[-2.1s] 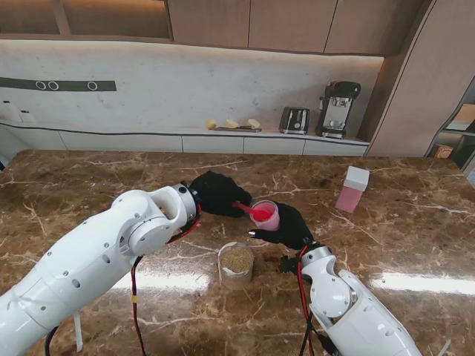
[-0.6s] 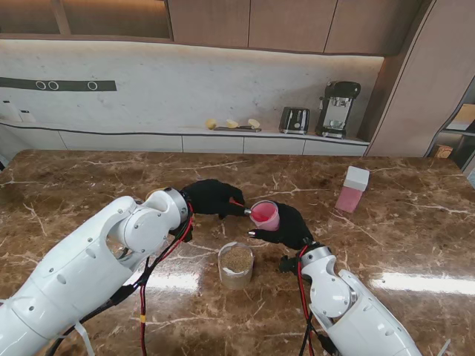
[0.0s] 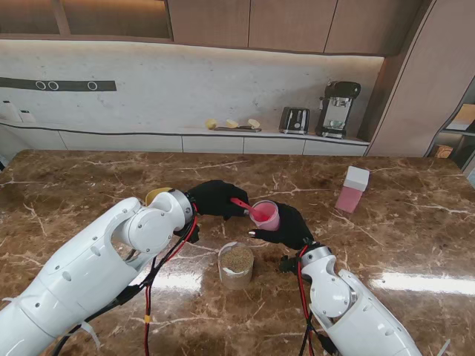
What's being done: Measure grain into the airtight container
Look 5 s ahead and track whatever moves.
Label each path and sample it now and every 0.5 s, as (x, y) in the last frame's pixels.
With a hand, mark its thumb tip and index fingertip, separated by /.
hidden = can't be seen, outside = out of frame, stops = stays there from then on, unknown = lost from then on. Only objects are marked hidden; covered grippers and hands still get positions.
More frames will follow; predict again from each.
red spatula: (249, 209) (249, 208) (249, 206) (249, 207) (249, 207) (249, 207) (248, 208) (248, 207) (250, 204) (250, 201) (246, 198)
left hand: (247, 212)/(248, 202) (248, 211)/(249, 202) (246, 208)/(249, 200) (247, 210)/(249, 201) (249, 209)/(250, 201) (251, 208)/(251, 202) (249, 211)/(248, 206) (249, 209)/(249, 202) (249, 204)/(248, 196) (248, 200)/(246, 191) (241, 195)/(238, 187)

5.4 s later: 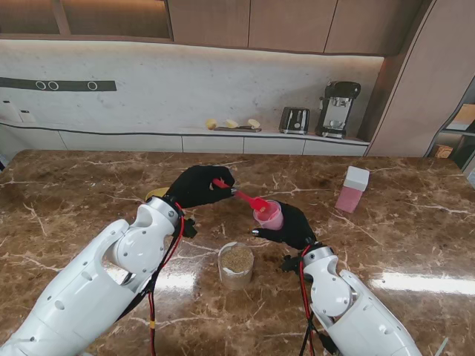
red spatula: (242, 195) (234, 188) (191, 174) (152, 171) (137, 179) (140, 185) (145, 190) (147, 193) (147, 197) (146, 201) (145, 202)
pink measuring cup: (269, 217) (272, 214) (278, 212) stops
left hand: (235, 191)/(231, 184) (226, 185)/(222, 179) (184, 173)/(179, 168) (147, 171)/(142, 166) (134, 178)/(128, 174) (136, 182)/(131, 179) (140, 187)/(134, 183) (142, 189)/(135, 184) (143, 189)/(133, 185) (144, 186)/(133, 180) (143, 178)/(134, 172)
right hand: (252, 232)/(269, 201) (257, 229)/(275, 200) (261, 226)/(281, 198) (261, 226)/(281, 198) (260, 228)/(279, 199) (260, 228)/(279, 200) (260, 228)/(279, 200) (261, 227)/(280, 199) stops

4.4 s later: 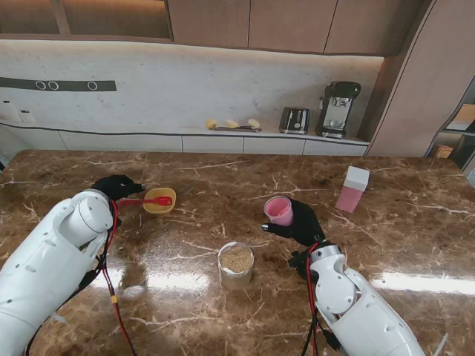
pink measuring cup: (278, 212) (279, 212) (279, 212) (281, 210) (281, 208) (287, 201) (288, 197) (285, 199) (282, 201) (281, 202) (279, 203)
left hand: (144, 187)/(133, 182) (141, 179)/(131, 174) (157, 173)/(151, 164) (181, 180)/(178, 166) (206, 202)/(206, 188) (213, 215)/(215, 201) (214, 224)/(217, 210) (211, 228)/(214, 214) (208, 229)/(212, 216) (206, 230)/(211, 218) (205, 231)/(209, 219)
right hand: (262, 227)/(282, 198) (263, 226)/(283, 197) (263, 226)/(283, 197) (265, 224)/(285, 196) (263, 220)/(287, 195) (269, 211)/(295, 191) (271, 206)/(298, 188) (268, 207)/(295, 190) (266, 208)/(292, 191) stops

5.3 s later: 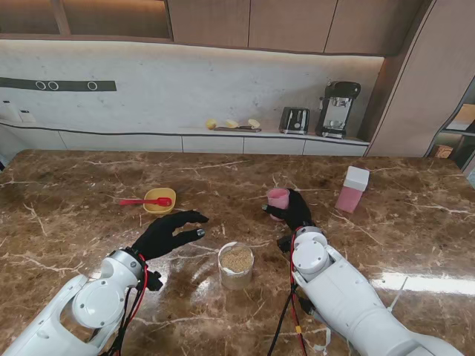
right hand: (263, 207)/(287, 189) (264, 208)/(288, 189) (266, 208)/(288, 189) (268, 207)/(290, 189) (269, 208)/(285, 188) (270, 209)/(281, 186) (271, 208)/(286, 182) (273, 205)/(289, 177) (281, 200)/(296, 169) (292, 195)/(304, 160) (305, 188)/(316, 150)

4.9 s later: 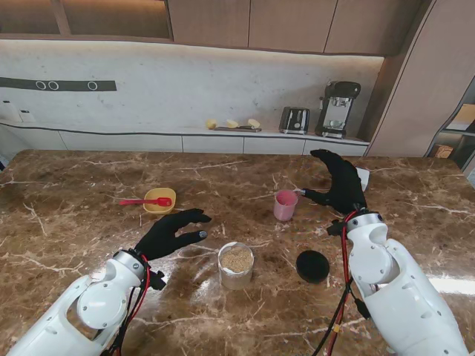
pink container with white lid: (352, 190) (352, 190) (352, 190) (352, 190) (352, 191) (343, 189) (323, 182) (284, 191) (247, 211) (234, 213) (229, 211)
left hand: (206, 234)/(211, 220) (207, 235)/(212, 220) (206, 237)/(210, 222) (203, 238)/(206, 225) (202, 240)/(206, 226) (202, 239)/(207, 225) (206, 240)/(210, 218) (219, 241)/(221, 201) (232, 239)/(231, 190) (237, 242)/(229, 194) (240, 238)/(229, 200)
right hand: (300, 191)/(311, 152) (325, 177)/(334, 139) (341, 182)/(343, 142) (348, 188)/(346, 156) (347, 196)/(345, 171) (337, 193)/(340, 163) (318, 188)/(317, 155) (281, 201)/(276, 163) (245, 223)/(239, 182) (228, 227)/(223, 185) (220, 225)/(217, 185)

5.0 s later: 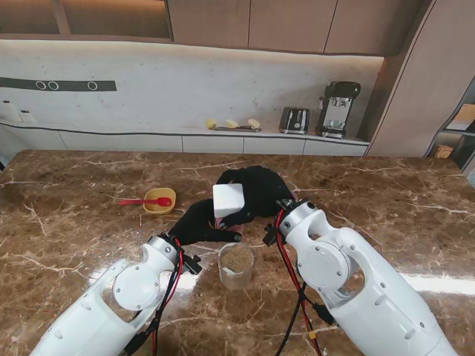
left hand: (240, 238)/(229, 200) (239, 241)/(232, 203) (238, 242)/(230, 203) (236, 244)/(228, 203) stops
right hand: (220, 225)/(217, 185) (240, 230)/(229, 191) (245, 230)/(222, 196) (246, 230)/(209, 202) (245, 230)/(207, 201) (239, 229)/(223, 187) (232, 222)/(218, 194) (244, 227)/(210, 202) (233, 210)/(233, 170) (226, 216)/(226, 188) (242, 228)/(215, 196)

